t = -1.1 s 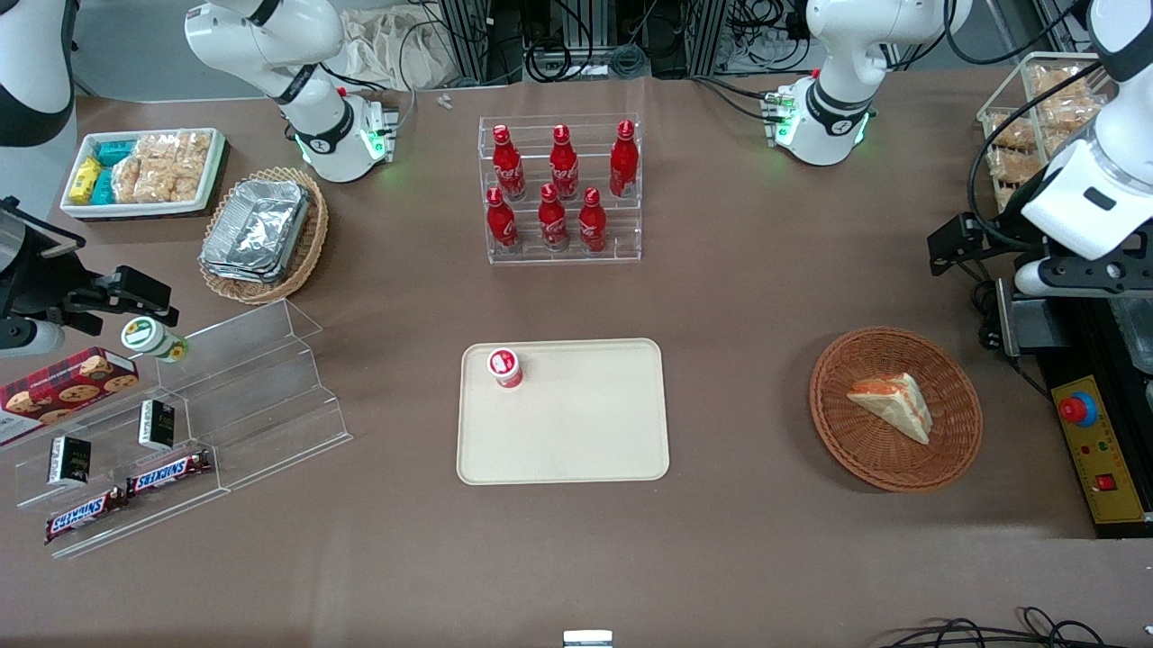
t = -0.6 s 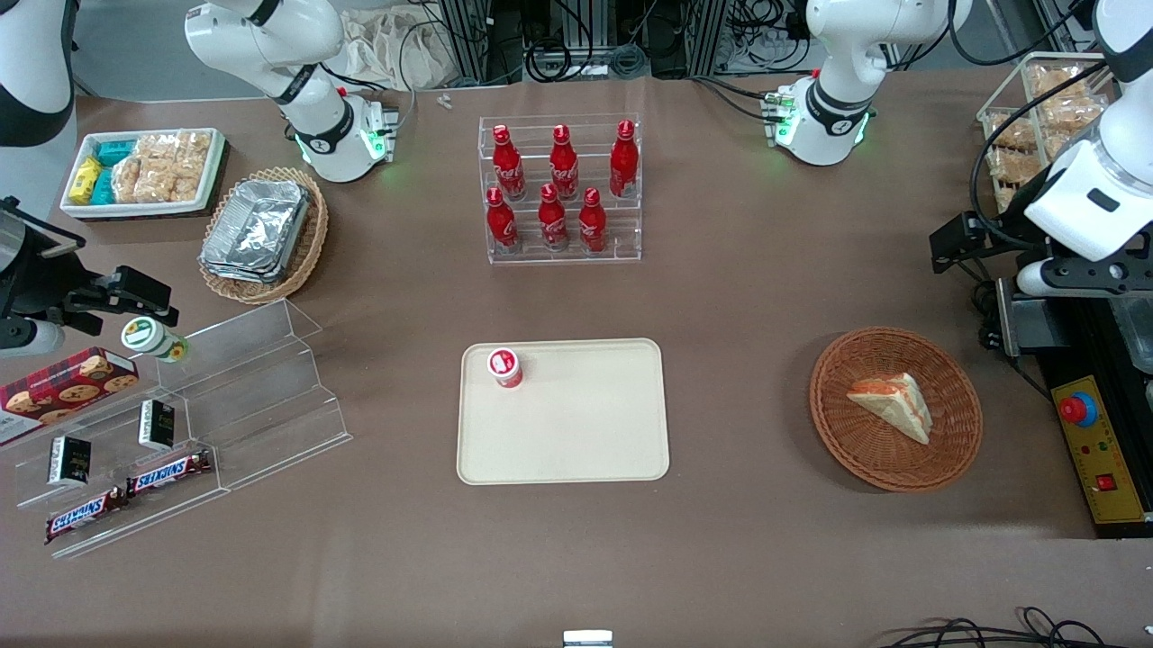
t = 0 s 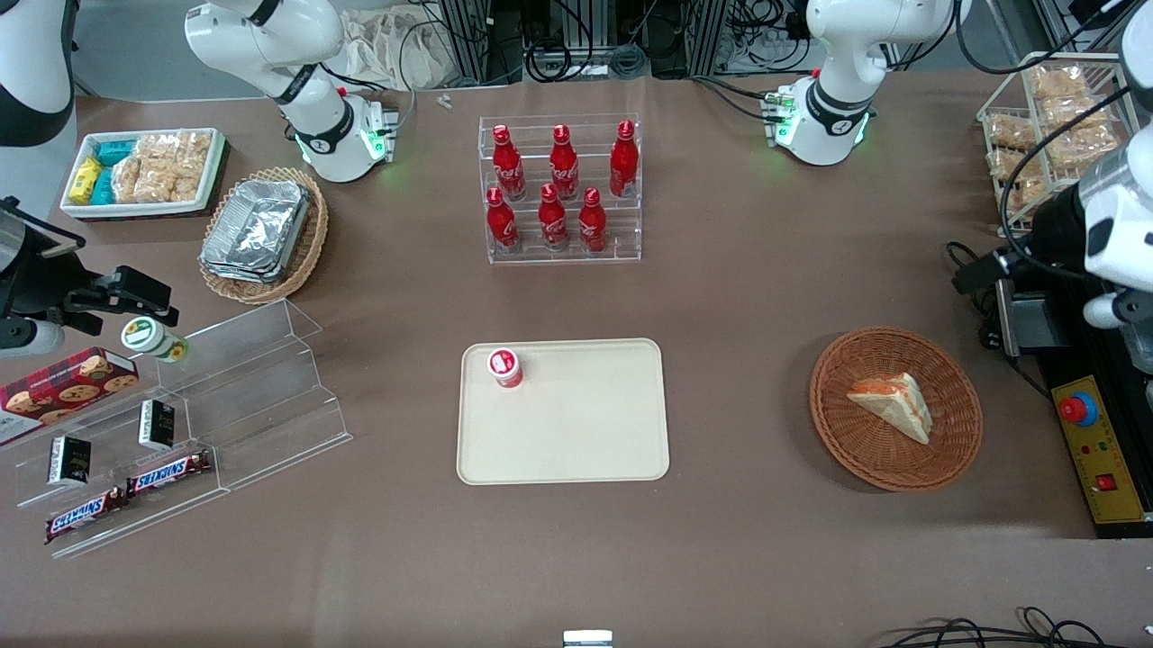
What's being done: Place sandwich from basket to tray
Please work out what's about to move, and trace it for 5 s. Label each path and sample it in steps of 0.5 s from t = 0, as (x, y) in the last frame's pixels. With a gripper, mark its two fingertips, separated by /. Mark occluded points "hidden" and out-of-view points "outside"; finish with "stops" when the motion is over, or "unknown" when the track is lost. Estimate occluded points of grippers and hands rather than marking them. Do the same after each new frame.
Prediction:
triangular sandwich: (895, 403) (895, 403) (895, 403) (895, 403) (858, 390) (812, 373) (764, 357) (686, 383) (650, 404) stops
right gripper: (957, 274)/(962, 293) (930, 362)/(943, 380) (914, 395)/(927, 414) (893, 402)/(907, 422) (849, 388)/(868, 404) (800, 368)/(824, 381) (750, 350)/(780, 359) (673, 388)/(702, 393) (637, 413)/(665, 416) (634, 409)/(663, 414) (649, 387)/(679, 398)

